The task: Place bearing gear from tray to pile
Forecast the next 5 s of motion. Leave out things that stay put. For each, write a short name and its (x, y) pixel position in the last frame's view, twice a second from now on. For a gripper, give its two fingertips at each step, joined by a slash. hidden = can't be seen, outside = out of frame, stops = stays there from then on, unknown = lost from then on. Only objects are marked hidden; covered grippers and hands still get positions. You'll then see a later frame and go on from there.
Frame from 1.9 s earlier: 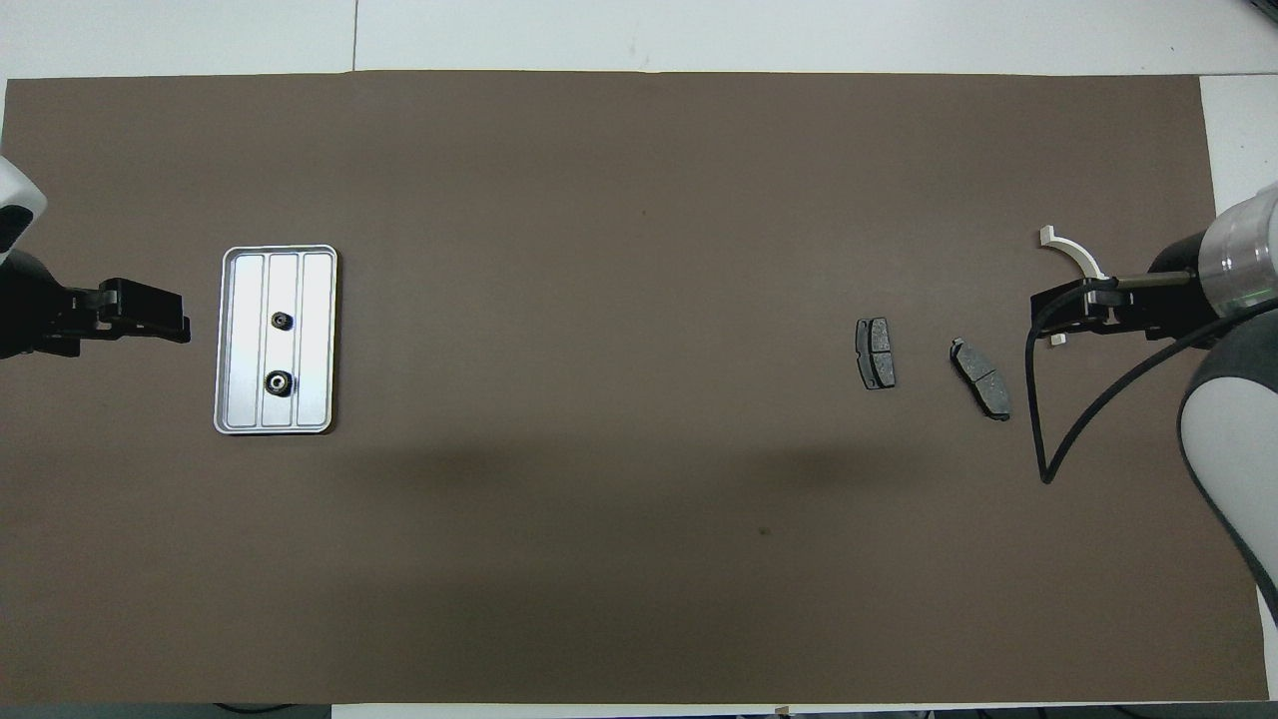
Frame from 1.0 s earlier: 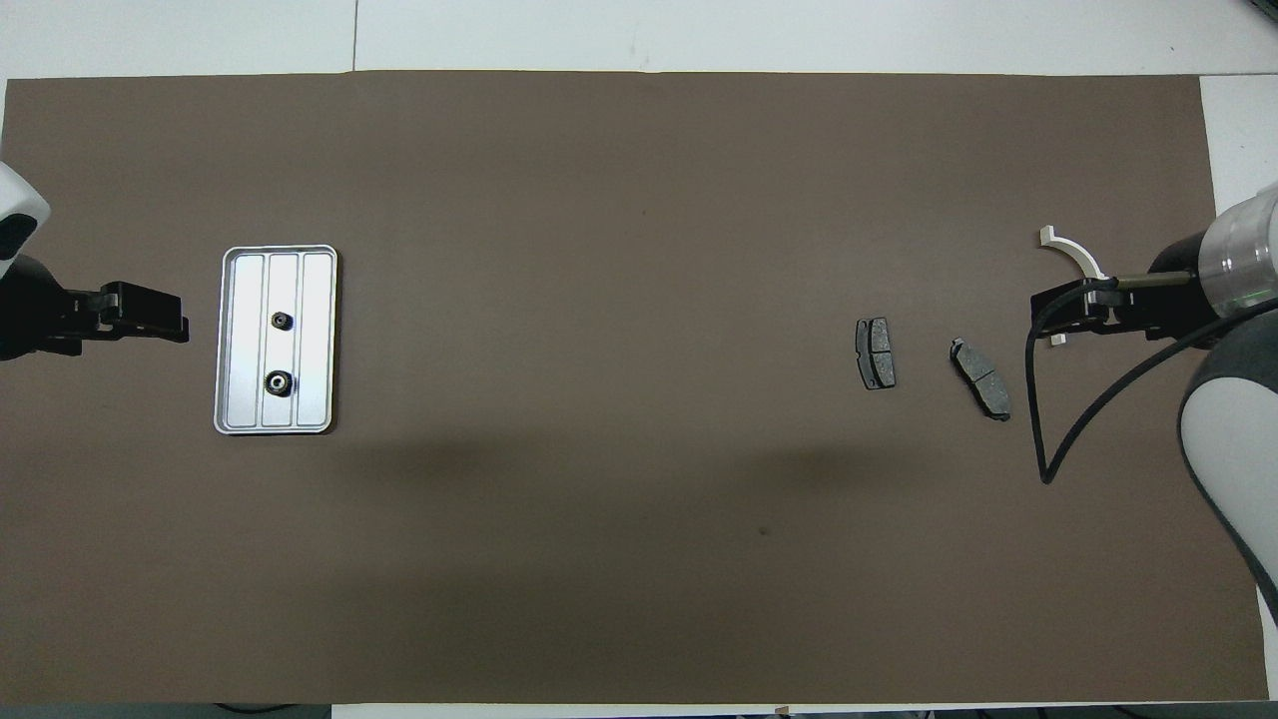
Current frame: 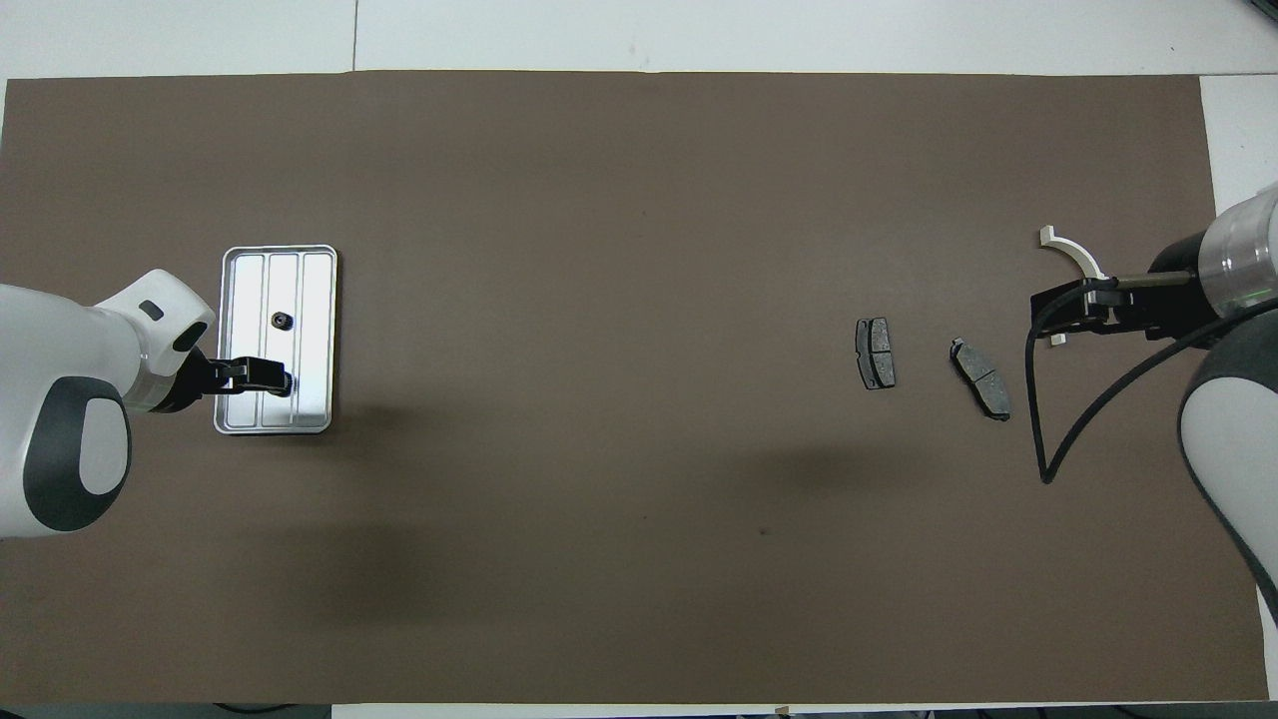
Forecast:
larger black bearing gear: (278, 382) hidden (278, 382) (278, 382) (302, 371) (453, 306) hidden hidden hidden (591, 362) (591, 362)
robot's left gripper: (277, 380)/(201, 387) (295, 384)/(224, 391) (303, 381)/(233, 388) (300, 382)/(253, 387) (275, 374)/(248, 378) (468, 322)/(440, 334) (590, 354)/(566, 367) (604, 355)/(581, 367) (615, 341)/(559, 372) (344, 264)/(261, 287) (250, 285)/(173, 298)
robot's right gripper: (1146, 326)/(1040, 325) (1149, 326)/(1042, 325) (1144, 320)/(1038, 319) (1078, 308)/(986, 307) (1012, 285)/(932, 284) (999, 279)/(920, 276) (1005, 271)/(925, 267) (1005, 271)/(925, 267) (1003, 271)/(923, 267) (878, 301)/(802, 275) (716, 330)/(644, 296)

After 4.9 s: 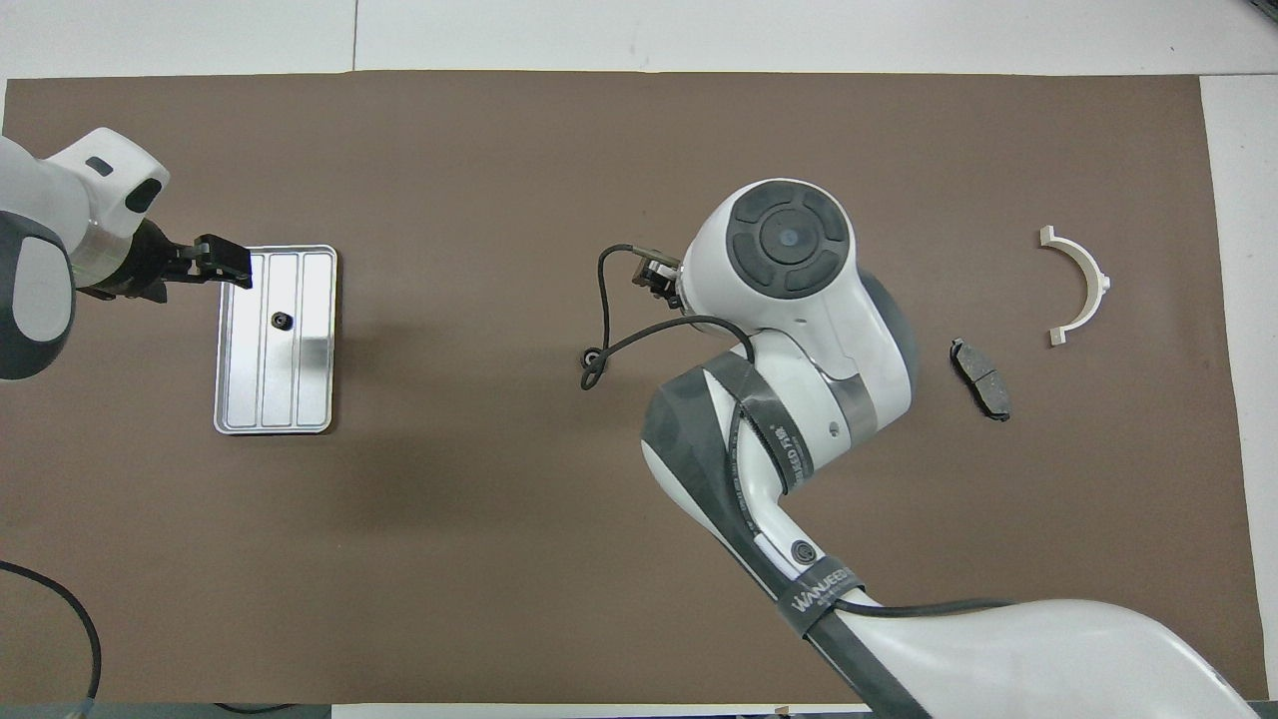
smaller black bearing gear: (282, 320) (282, 320) (282, 320) (282, 320) (282, 320) (265, 292) (270, 264) hidden hidden hidden hidden
robot's left gripper: (240, 277)/(160, 291) (276, 299)/(204, 311) (291, 303)/(228, 314) (300, 320)/(238, 330) (289, 320)/(259, 325) (271, 301)/(253, 305) (272, 250)/(252, 256) (490, 312)/(470, 319) (607, 348)/(589, 356) (609, 383)/(593, 390) (617, 386)/(600, 392)
robot's right gripper: (736, 325)/(663, 291) (655, 340)/(589, 305) (612, 362)/(550, 331) (613, 364)/(553, 335) (611, 367)/(561, 342) (598, 358)/(576, 347) (671, 319)/(646, 308) (946, 210)/(914, 212) (969, 213)/(942, 215) stops

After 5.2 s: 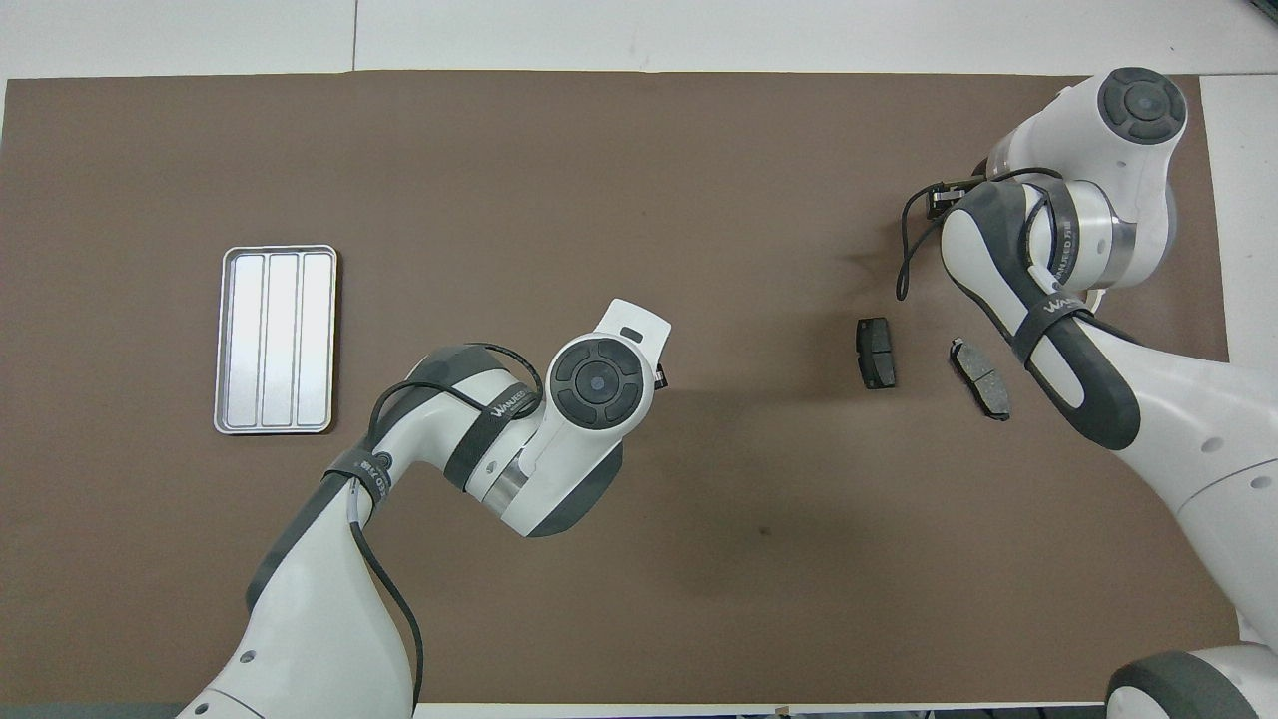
robot's left gripper: (616, 390)/(599, 396) (625, 387)/(587, 400) (515, 289)/(433, 323) (184, 270)/(78, 295) (106, 299)/outside (131, 315)/(22, 334) (146, 317)/(39, 335) (150, 336)/(42, 354) (140, 350)/(28, 367) (140, 344)/(28, 361) (146, 342)/(35, 359)
robot's right gripper: (976, 212)/(933, 215) (1004, 212)/(924, 221) (900, 280)/(812, 262) (670, 389)/(601, 347) (632, 422)/(571, 387) (646, 397)/(589, 361) (639, 402)/(591, 374) (622, 389)/(608, 380) (658, 360)/(643, 353) (874, 243)/(856, 243) (902, 242)/(886, 242)

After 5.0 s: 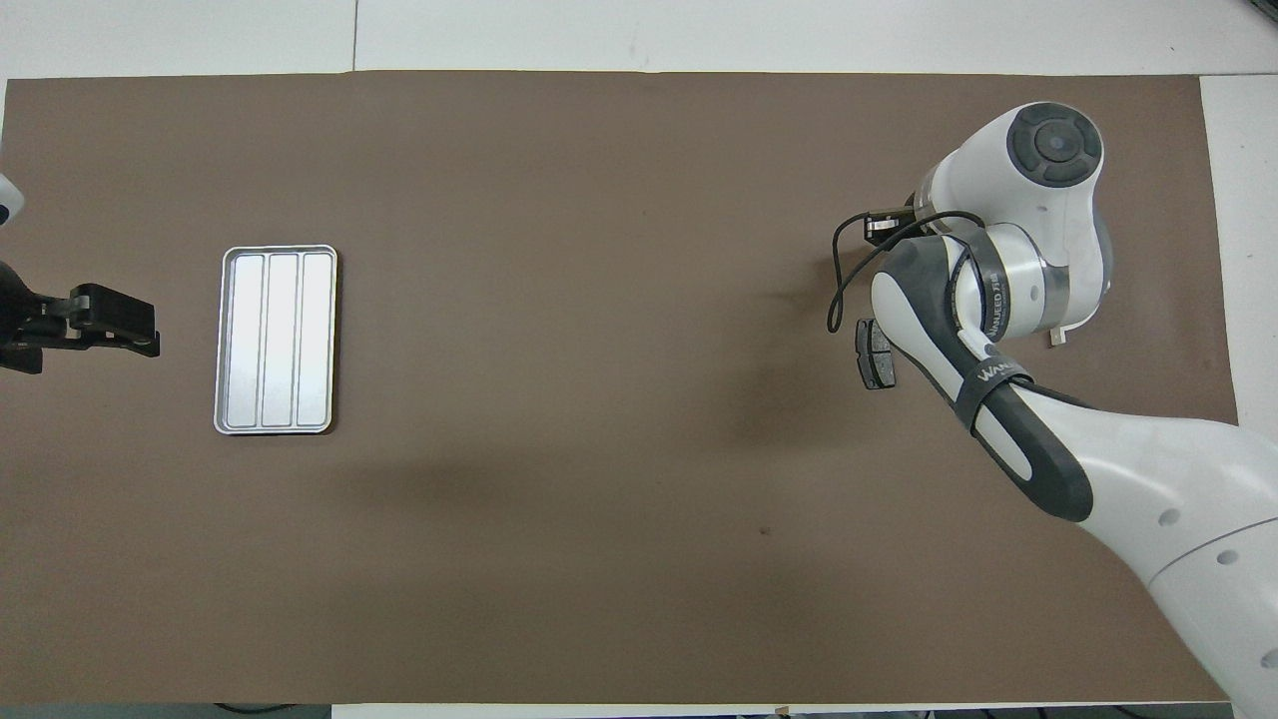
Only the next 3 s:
robot's left gripper: (144, 342)/(33, 359) (166, 340)/(60, 357) stops
robot's right gripper: (905, 242)/(888, 242) (892, 242)/(877, 242) (917, 238)/(858, 240) (958, 219)/(887, 219) (1040, 235)/(950, 233) (1155, 331)/(1040, 325) (1164, 355)/(1048, 348)

